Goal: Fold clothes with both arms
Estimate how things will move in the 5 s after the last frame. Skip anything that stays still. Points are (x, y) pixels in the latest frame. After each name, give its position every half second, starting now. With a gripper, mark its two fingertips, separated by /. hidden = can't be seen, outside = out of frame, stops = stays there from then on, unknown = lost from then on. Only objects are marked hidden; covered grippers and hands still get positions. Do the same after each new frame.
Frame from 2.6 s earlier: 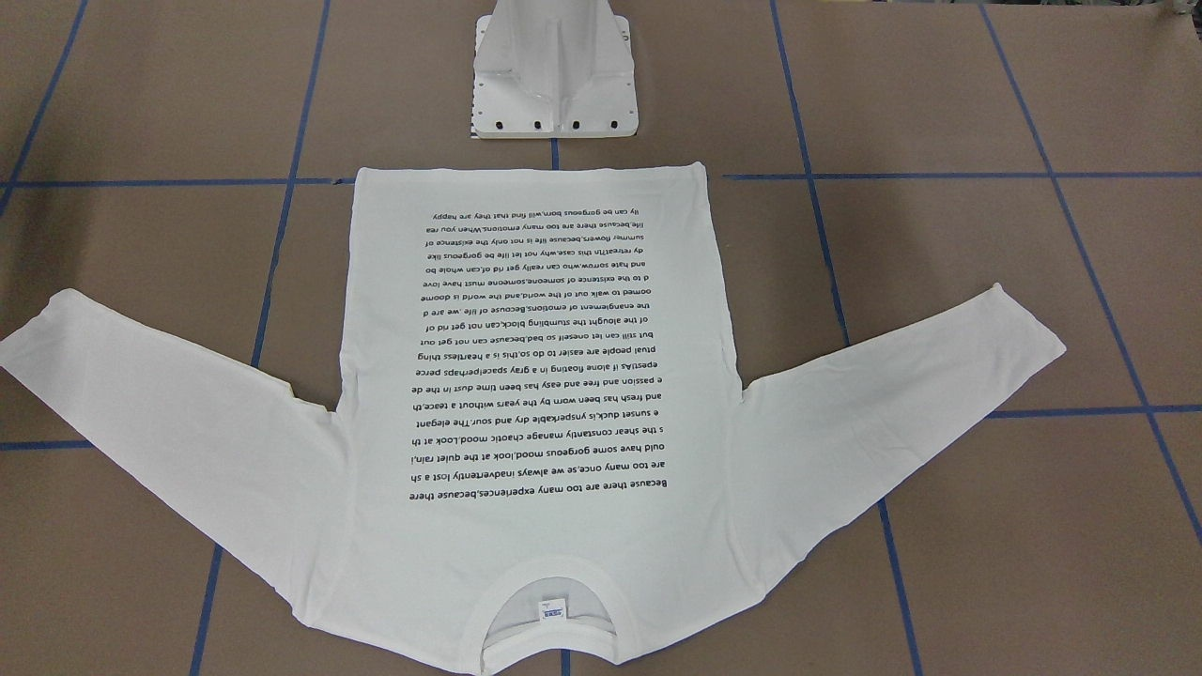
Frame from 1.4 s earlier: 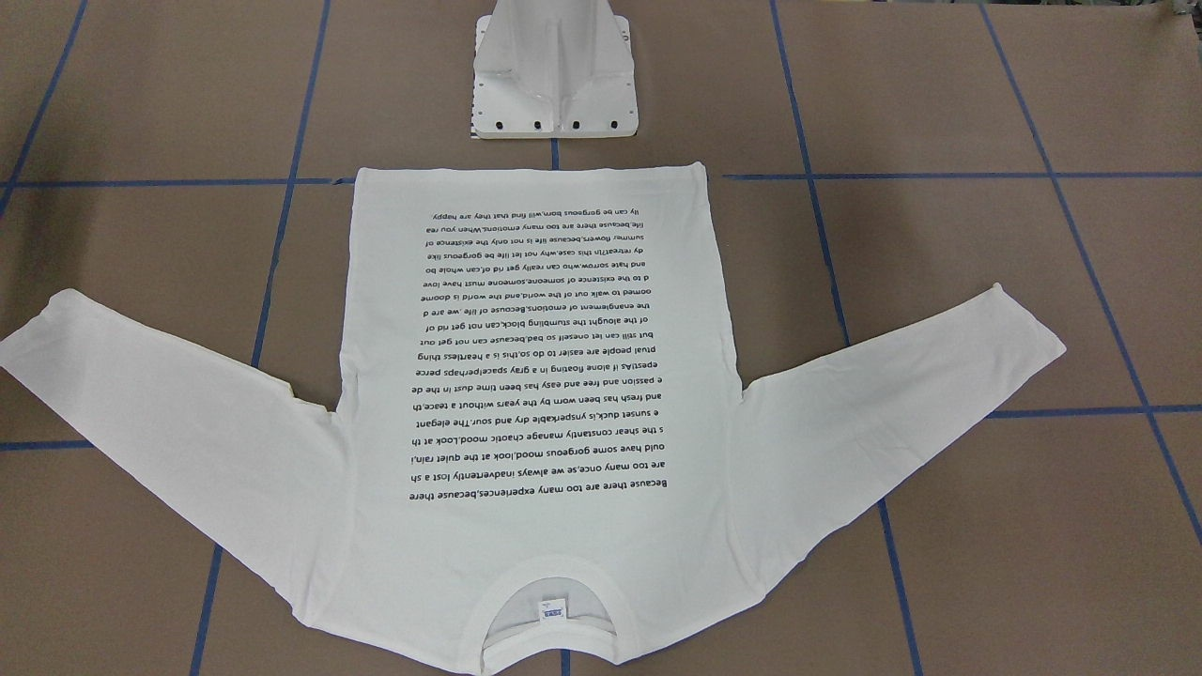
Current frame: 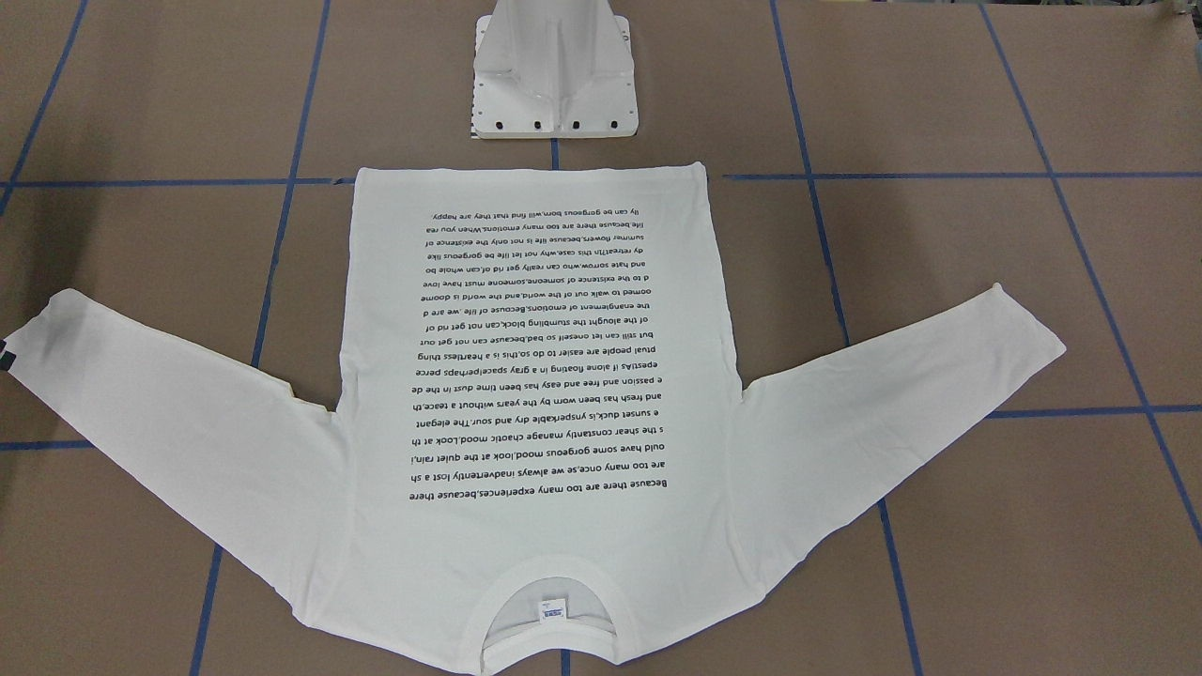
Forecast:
white long-sleeved shirt with black text: (532, 438) (532, 438) (532, 438) (532, 438) (532, 438) (544, 437) (564, 437) (585, 436) (595, 435) stops
robot's right gripper: (11, 363)/outside (29, 359)/outside (33, 356)/outside (17, 349)/(16, 349) (25, 343)/(23, 343) (80, 358)/(79, 358) (301, 413)/(300, 413) (563, 405)/(562, 404) (684, 365)/(682, 365) (712, 361)/(711, 361) (739, 381)/(726, 380)

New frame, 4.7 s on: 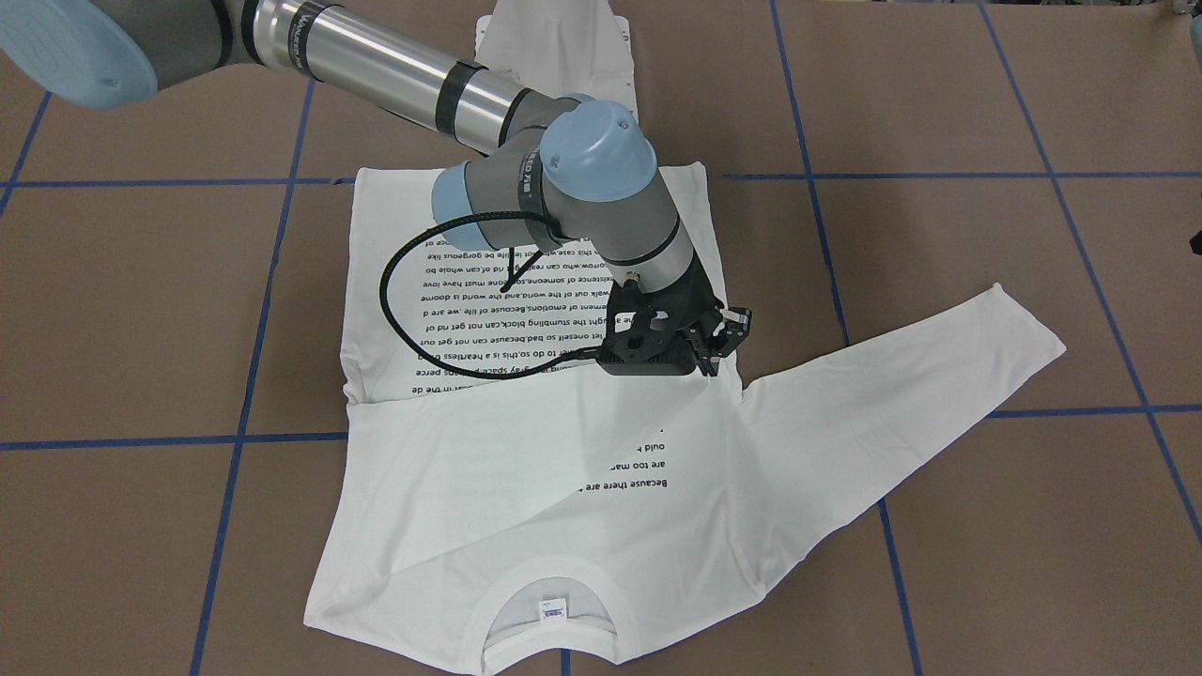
robot's left gripper: outside/(1196, 251) outside/(1166, 260) (1193, 319)/(1119, 293) (1166, 364)/(1104, 346) (1120, 361)/(1067, 347) (1090, 350)/(1043, 336) (1068, 344)/(1032, 332) (1065, 342)/(1031, 331) (1044, 339)/(1043, 338) (999, 326)/(998, 326) (874, 323)/(873, 322)
robot's right gripper: (714, 370)/(712, 370) (762, 381)/(727, 378) (757, 401)/(686, 388) (556, 421)/(489, 400) (381, 416)/(318, 399) (350, 414)/(288, 398) (349, 414)/(287, 398) (349, 412)/(287, 396) (345, 408)/(283, 393) (320, 407)/(258, 392) (192, 398)/(125, 392)

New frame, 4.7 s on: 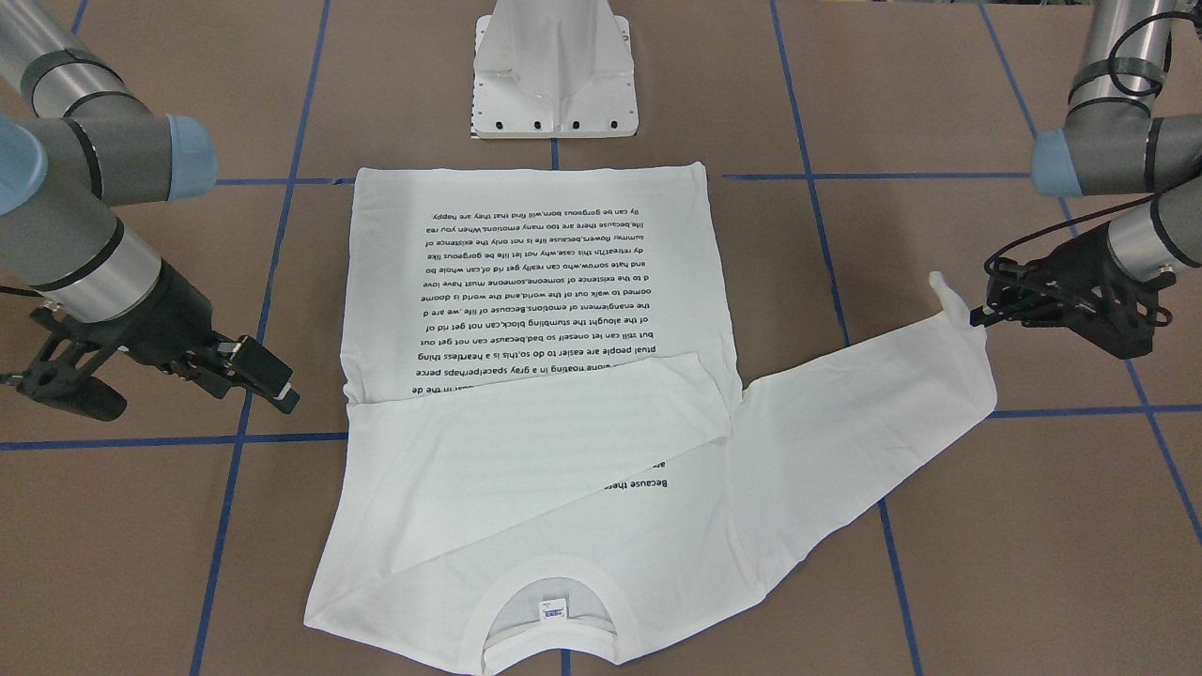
white long-sleeved shirt with black text: (594, 434) (574, 430) (554, 426) (542, 423) stops
robot's left gripper: (970, 323)/(969, 322) (787, 319)/(786, 319) (559, 333)/(558, 333) (405, 344)/(404, 344) (371, 350)/(370, 349) (365, 358)/(356, 355) (375, 346)/(309, 327) (513, 325)/(457, 308) (638, 263)/(582, 243) (658, 257)/(601, 237) (663, 256)/(606, 237)
robot's right gripper: (290, 406)/(228, 393) (139, 392)/(69, 389) (82, 383)/(10, 381) (67, 376)/outside (63, 369)/outside (64, 368)/outside (98, 351)/(35, 346) (256, 283)/(204, 273) (389, 204)/(348, 189) (396, 183)/(362, 163) (385, 180)/(356, 162)

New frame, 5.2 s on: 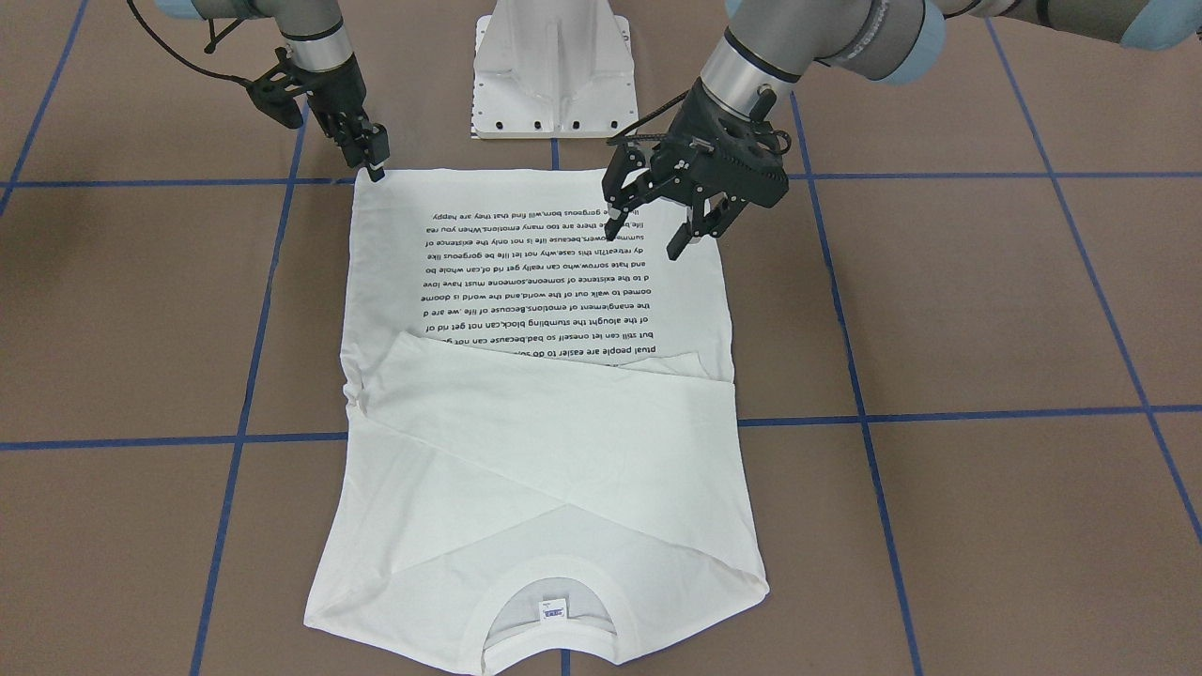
robot's left gripper: (667, 257)/(609, 239) (670, 255)/(612, 236) (671, 256)/(612, 236) (671, 255)/(612, 235) (670, 253)/(611, 232) (672, 248)/(613, 228) (676, 210)/(626, 205) (701, 172)/(658, 179) (707, 159)/(667, 171) (706, 163)/(674, 173) (710, 167)/(685, 175)
robot's right gripper: (381, 181)/(354, 164) (377, 179)/(355, 166) (378, 176)/(357, 163) (376, 175)/(358, 165) (374, 176)/(359, 166) (368, 168)/(368, 168) (366, 160)/(366, 160) stops

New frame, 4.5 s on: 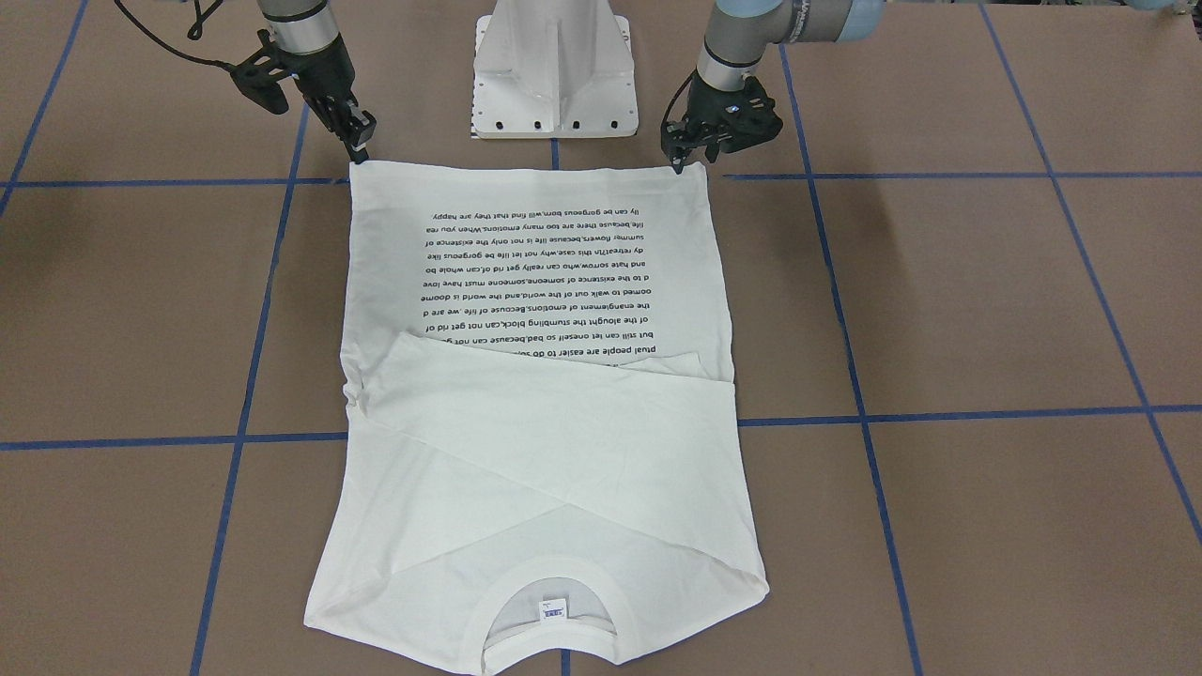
white long-sleeved shirt with black text: (539, 421) (539, 421) (539, 421) (540, 411) (541, 394) (543, 378) (543, 382) (543, 392) (543, 416) (543, 439) (543, 456)
robot's left gripper: (706, 163)/(675, 173) (710, 167)/(685, 175) (701, 172)/(695, 174) (694, 159)/(693, 159) (699, 129)/(699, 129) (710, 111)/(710, 111) (698, 114)/(698, 114) (705, 204)/(704, 204) (739, 317)/(739, 317) (748, 410)/(748, 410) (746, 465)/(746, 465)
robot's right gripper: (362, 162)/(362, 162) (358, 163)/(358, 163) (355, 163)/(355, 163) (358, 159)/(358, 159) (368, 134)/(368, 134) (376, 109)/(376, 109) (368, 124)/(368, 124) (350, 184)/(350, 184) (336, 300)/(336, 300) (328, 418)/(328, 418) (314, 502)/(314, 502)

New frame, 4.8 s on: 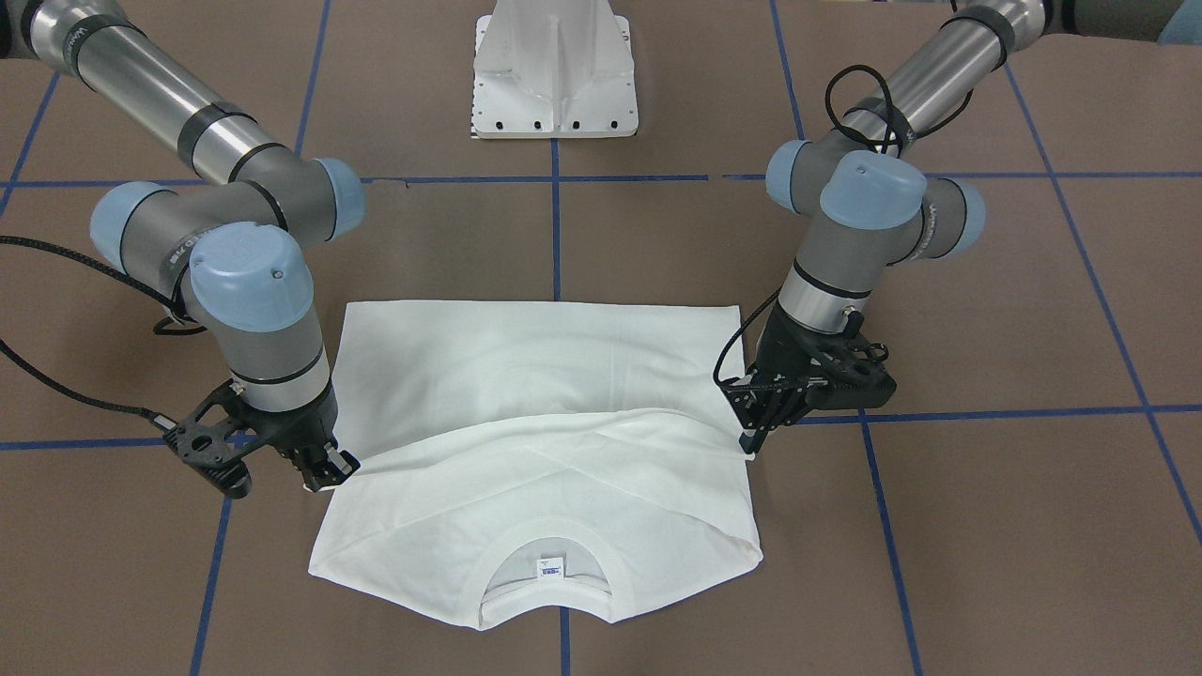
robot's left gripper: (748, 449)/(747, 449) (748, 486)/(748, 486) (779, 521)/(778, 521) (774, 540)/(774, 540) (782, 542)/(767, 544) (786, 540)/(761, 544) stops
robot's right gripper: (320, 482)/(320, 482) (312, 518)/(312, 518) (308, 530)/(308, 530) (311, 535)/(311, 535) (316, 536)/(315, 535) (335, 549)/(307, 524) (364, 454)/(326, 421) (381, 362)/(347, 329) (385, 352)/(352, 320) (384, 351)/(355, 323) (368, 339)/(366, 337)

